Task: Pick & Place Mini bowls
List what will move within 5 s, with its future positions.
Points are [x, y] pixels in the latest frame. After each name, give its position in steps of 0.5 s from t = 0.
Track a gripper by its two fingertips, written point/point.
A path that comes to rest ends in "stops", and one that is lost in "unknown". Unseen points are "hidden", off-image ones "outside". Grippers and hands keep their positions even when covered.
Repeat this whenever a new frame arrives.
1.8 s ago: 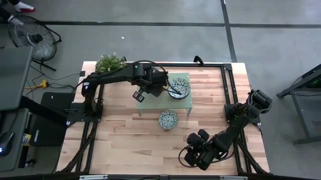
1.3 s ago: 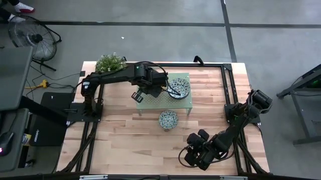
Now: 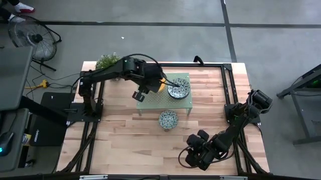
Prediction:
robot's left gripper: [152, 85]/[150, 88] [148, 82]/[147, 86] [146, 81]/[145, 85] [138, 94]/[137, 98] [130, 108]/[130, 112] [126, 110]/[125, 114] [124, 115]/[123, 119] stops
robot's right gripper: [185, 149]/[188, 145] [185, 150]/[187, 145] [182, 154]/[182, 148] [180, 146]/[179, 141] [176, 135]/[175, 130] [175, 132]/[173, 127] [174, 129]/[172, 125] [172, 129]/[170, 125] [172, 126]/[170, 122] [172, 127]/[171, 125] [172, 128]/[172, 127]

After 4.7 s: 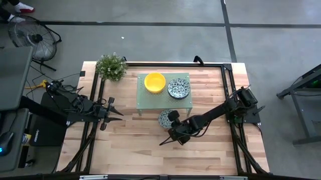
teal patterned mini bowl: [168, 119] [170, 125] [174, 127] [177, 120] [176, 105] [175, 90] [178, 87] [180, 85] stops
robot's right gripper: [172, 127]/[171, 126] [174, 132]/[174, 132] [178, 139]/[178, 139] [181, 132]/[181, 132] [179, 116]/[179, 116] [177, 98]/[177, 98] [177, 92]/[177, 92] [181, 94]/[181, 94] [181, 95]/[181, 91] [180, 95]/[180, 89] [183, 94]/[183, 90]

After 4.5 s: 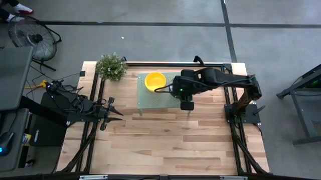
robot's right gripper: [180, 95]/[180, 89] [183, 94]/[183, 90] [187, 107]/[187, 107] [187, 122]/[187, 122] [196, 112]/[196, 112] [198, 113]/[198, 113] [197, 112]/[197, 112] [197, 113]/[197, 113] stops

